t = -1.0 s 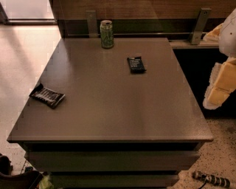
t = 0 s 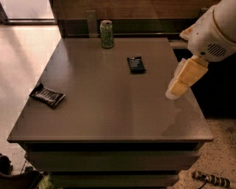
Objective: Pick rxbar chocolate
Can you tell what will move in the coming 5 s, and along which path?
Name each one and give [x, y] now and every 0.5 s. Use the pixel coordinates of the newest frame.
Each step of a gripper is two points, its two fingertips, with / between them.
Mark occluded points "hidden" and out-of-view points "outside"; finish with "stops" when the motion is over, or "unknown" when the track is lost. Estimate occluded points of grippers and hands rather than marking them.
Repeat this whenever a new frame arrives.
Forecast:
robot gripper: [169, 96]/[181, 35] [140, 98]/[160, 43] [108, 99]/[135, 51] [92, 90]/[125, 44] [89, 87]/[123, 41] [79, 96]/[112, 51] [63, 107]/[97, 64] [46, 107]/[81, 65] [34, 111]/[68, 67] [29, 117]/[60, 74] [27, 118]/[53, 80]

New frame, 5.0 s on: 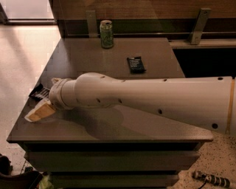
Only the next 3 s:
black chocolate RXBAR: [47, 96] [45, 99] [40, 106] [41, 105] [44, 102] [47, 86] [51, 71]
robot gripper: [27, 118]/[53, 80] [26, 114]/[44, 88] [27, 109]/[38, 95] [29, 107]/[39, 93] [32, 103]/[42, 90] [35, 88]/[44, 74] [37, 73]/[45, 58]

